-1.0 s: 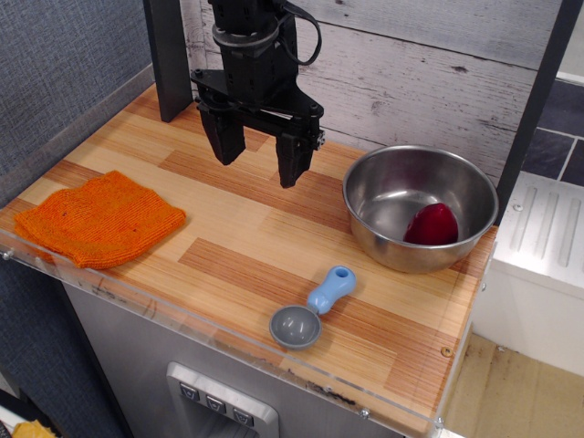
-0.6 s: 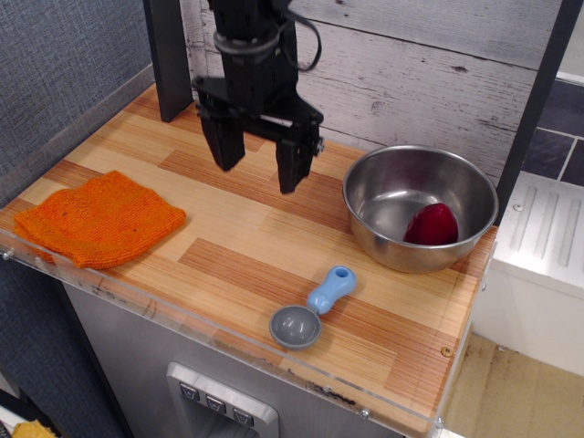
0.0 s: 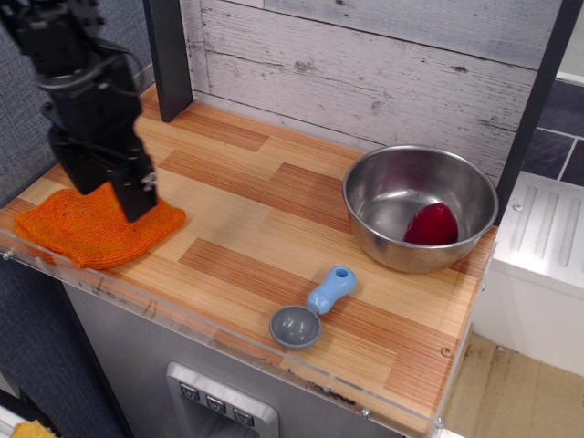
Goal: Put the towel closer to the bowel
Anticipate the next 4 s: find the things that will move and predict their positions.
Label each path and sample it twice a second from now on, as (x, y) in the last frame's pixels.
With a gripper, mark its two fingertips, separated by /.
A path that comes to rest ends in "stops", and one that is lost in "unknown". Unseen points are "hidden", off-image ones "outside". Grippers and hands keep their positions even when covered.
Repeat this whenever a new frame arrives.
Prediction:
orange towel: (100, 220) (100, 220) (99, 218) (133, 165) (179, 144) (224, 123) (251, 119) (250, 141) (219, 226)
black robot gripper: (87, 193)/(134, 220) (79, 203)/(115, 234) (77, 213)/(113, 241) (113, 159)/(155, 179) (144, 123)/(187, 141) (174, 88)/(219, 103) (185, 75)/(234, 90) (165, 95)/(222, 114) (131, 86)/(193, 102)

